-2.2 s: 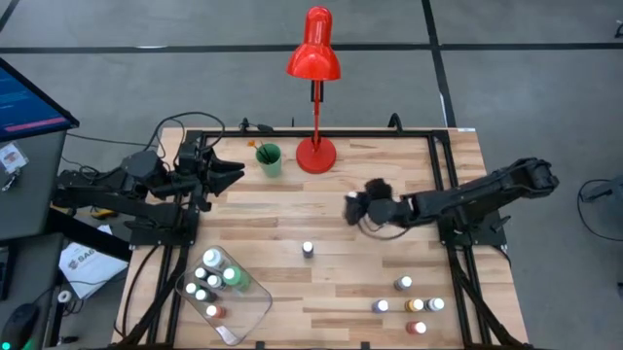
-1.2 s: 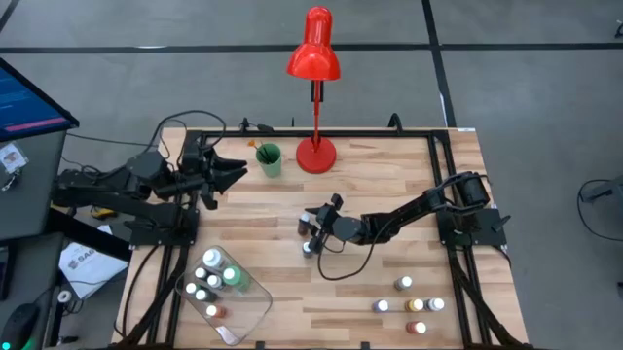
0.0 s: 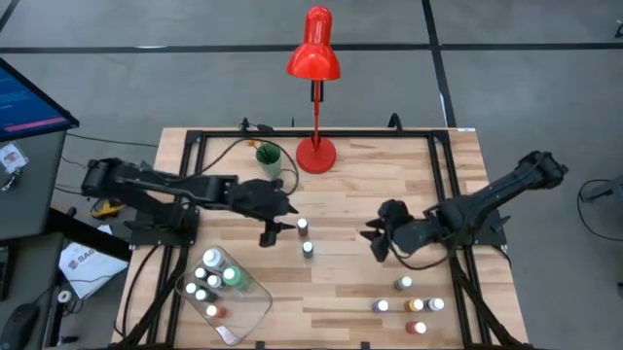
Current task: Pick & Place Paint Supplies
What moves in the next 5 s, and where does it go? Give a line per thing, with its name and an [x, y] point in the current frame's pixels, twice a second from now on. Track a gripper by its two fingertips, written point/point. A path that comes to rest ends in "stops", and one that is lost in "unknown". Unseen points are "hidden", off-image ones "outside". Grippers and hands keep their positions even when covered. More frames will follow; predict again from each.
dark brown paint bottle: [303, 227] [303, 227] [303, 227] [303, 227] [302, 227] [300, 227] [300, 227] [300, 227] [300, 227] [270, 252] [220, 296]
robot's left gripper: [298, 214]/[297, 227] [306, 217]/[303, 230] [306, 217]/[303, 229] [308, 219]/[305, 232] [309, 221]/[307, 227] [309, 216]/[306, 230] [301, 216]/[299, 231] [304, 218]/[302, 230] [303, 222]/[302, 228] [282, 229]/[278, 236] [217, 273]/[208, 279]
robot's right gripper: [360, 232]/[365, 224] [365, 243]/[369, 237] stops

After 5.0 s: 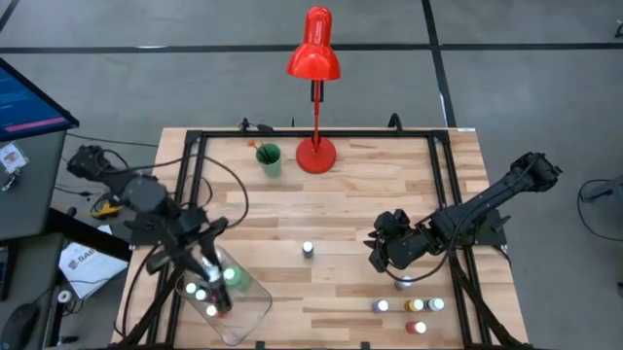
dark brown paint bottle: [220, 296] [221, 310] [224, 303] [225, 299] [223, 296] [223, 294] stops
robot's left gripper: [217, 273]/[208, 279] [219, 300]/[213, 308] [229, 295]/[225, 303] [224, 295]/[220, 303] [223, 290]/[220, 298] [223, 290]/[219, 298] [222, 291]/[218, 298] [222, 292]/[217, 299] [221, 294]/[217, 301] [221, 295]/[214, 305] [220, 290]/[212, 302]

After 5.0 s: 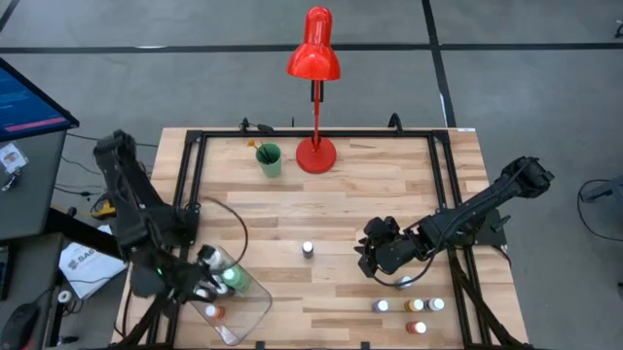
dark blue paint bottle: [308, 250] [308, 250] [308, 250] [308, 250] [311, 250] [311, 250] [309, 252] [302, 257] [282, 265] [231, 295] [221, 319]
robot's left gripper: [220, 290]/[212, 302] [268, 237]/[265, 253] [308, 242]/[300, 262] [314, 248]/[307, 265] [318, 241]/[312, 258] [315, 242]/[310, 257] [317, 246]/[312, 260] [316, 251]/[314, 258] [284, 257]/[280, 264] [221, 293]/[213, 299] [228, 318]/[222, 328]

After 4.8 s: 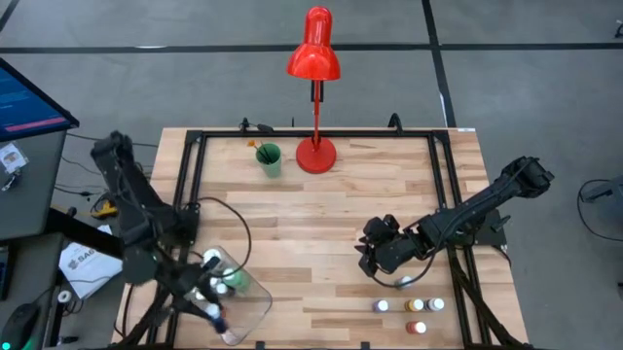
dark blue paint bottle: [217, 319] [228, 320] [228, 316] stops
robot's left gripper: [220, 312]/[213, 320] [233, 319]/[228, 328] [235, 314]/[231, 323] [232, 313]/[228, 322] [231, 313]/[226, 325] [217, 305]/[209, 316] [202, 259]/[192, 266] [201, 231]/[192, 240] [219, 198]/[216, 208] [283, 215]/[282, 226] [338, 230]/[337, 241]
robot's right gripper: [355, 247]/[359, 241] [355, 246]/[359, 240] [355, 246]/[359, 240] [355, 246]/[359, 240] [355, 246]/[359, 240] [356, 256]/[360, 249] [370, 252]/[372, 244] [387, 281]/[388, 276] [392, 240]/[392, 240] [420, 185]/[420, 185] [415, 196]/[415, 196]

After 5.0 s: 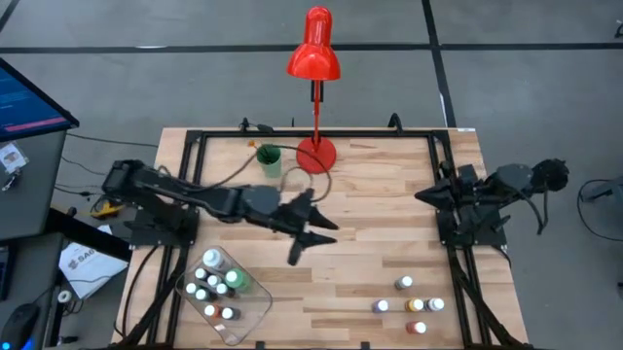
robot's left gripper: [338, 230]/[337, 241] [345, 237]/[343, 248] [267, 191]/[263, 203] [216, 177]/[209, 188] [212, 186]/[205, 197] [212, 186]/[205, 197] [212, 186]/[205, 197] [212, 186]/[205, 197] [206, 183]/[198, 194] [199, 179]/[191, 190] [198, 179]/[190, 189]
robot's right gripper: [415, 196]/[415, 196] [411, 201]/[411, 201] [400, 229]/[400, 229] [416, 269]/[417, 262] [405, 291]/[410, 273] [403, 287]/[409, 270] [403, 285]/[409, 270] [404, 282]/[406, 275] [355, 254]/[358, 247] [306, 249]/[308, 241] [306, 256]/[308, 248]

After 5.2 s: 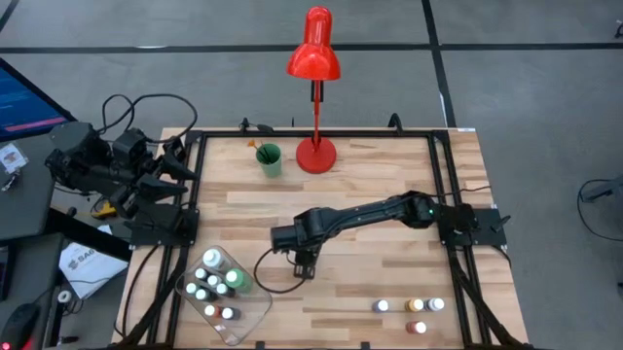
robot's right gripper: [304, 257]/[306, 248] [311, 254]/[315, 237] [358, 313]/[362, 293] [377, 313]/[381, 293] [384, 314]/[389, 295] [379, 313]/[383, 294] [380, 312]/[384, 294] [375, 306]/[376, 298] [338, 251]/[341, 244] [330, 230]/[334, 224] [338, 234]/[342, 227]

